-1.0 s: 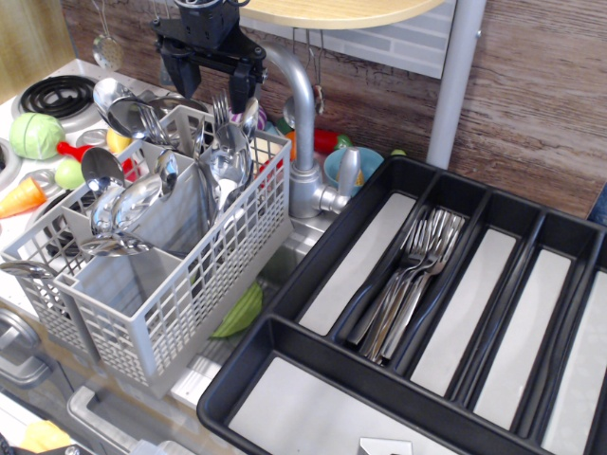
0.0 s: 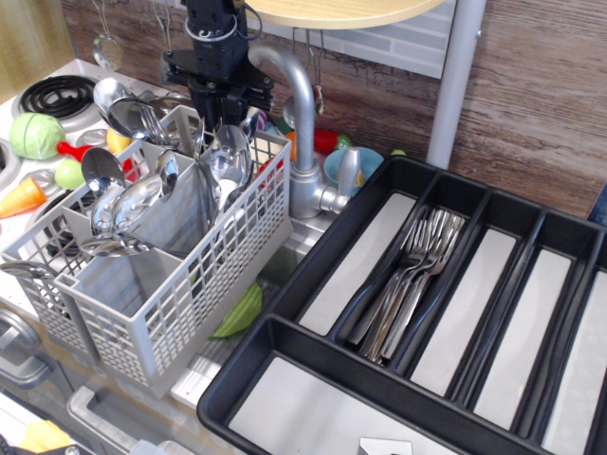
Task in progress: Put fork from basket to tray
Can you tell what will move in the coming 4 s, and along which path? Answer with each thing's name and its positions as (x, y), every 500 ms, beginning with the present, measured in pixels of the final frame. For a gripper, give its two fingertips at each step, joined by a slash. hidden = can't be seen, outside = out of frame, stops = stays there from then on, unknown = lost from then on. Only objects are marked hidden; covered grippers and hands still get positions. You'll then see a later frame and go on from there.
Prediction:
silver fork: (219, 163) (231, 105) (243, 48) (275, 13) (390, 67) (420, 127) (401, 186) (394, 233) (382, 256)
black robot gripper: (212, 128)/(228, 131) outside outside outside (476, 22)/(489, 24) (462, 66)/(476, 68) (437, 131)/(451, 130) (412, 177)/(426, 173) (400, 200)/(414, 196)

